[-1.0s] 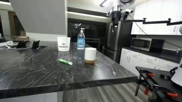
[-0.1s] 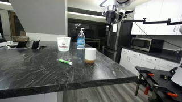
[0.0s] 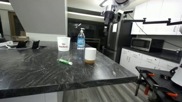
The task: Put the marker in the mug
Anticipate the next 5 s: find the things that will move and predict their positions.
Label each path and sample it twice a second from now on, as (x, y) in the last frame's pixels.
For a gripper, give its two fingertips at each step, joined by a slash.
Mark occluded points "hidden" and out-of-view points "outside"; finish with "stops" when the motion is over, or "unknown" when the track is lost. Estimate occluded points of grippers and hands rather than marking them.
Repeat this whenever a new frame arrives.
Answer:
green and white marker: (66, 62) (66, 62) (66, 62) (66, 62) (66, 62) (66, 62) (66, 62) (73, 55) (80, 49) (87, 44) (94, 43)
gripper: (106, 35)/(105, 32) (96, 40)/(92, 39) (88, 44)/(83, 43) (81, 48)/(75, 48) (76, 55)/(70, 56) (72, 59)/(65, 61) (69, 63)/(65, 64) (68, 62)/(66, 63) (77, 52)/(76, 52) (90, 44)/(90, 43) (101, 40)/(101, 39)

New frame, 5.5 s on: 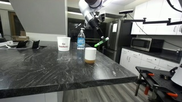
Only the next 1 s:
green and white marker: (102, 42) (99, 45) (92, 52)
gripper: (104, 42)/(104, 42) (102, 46)/(101, 45) (93, 42)/(93, 42)

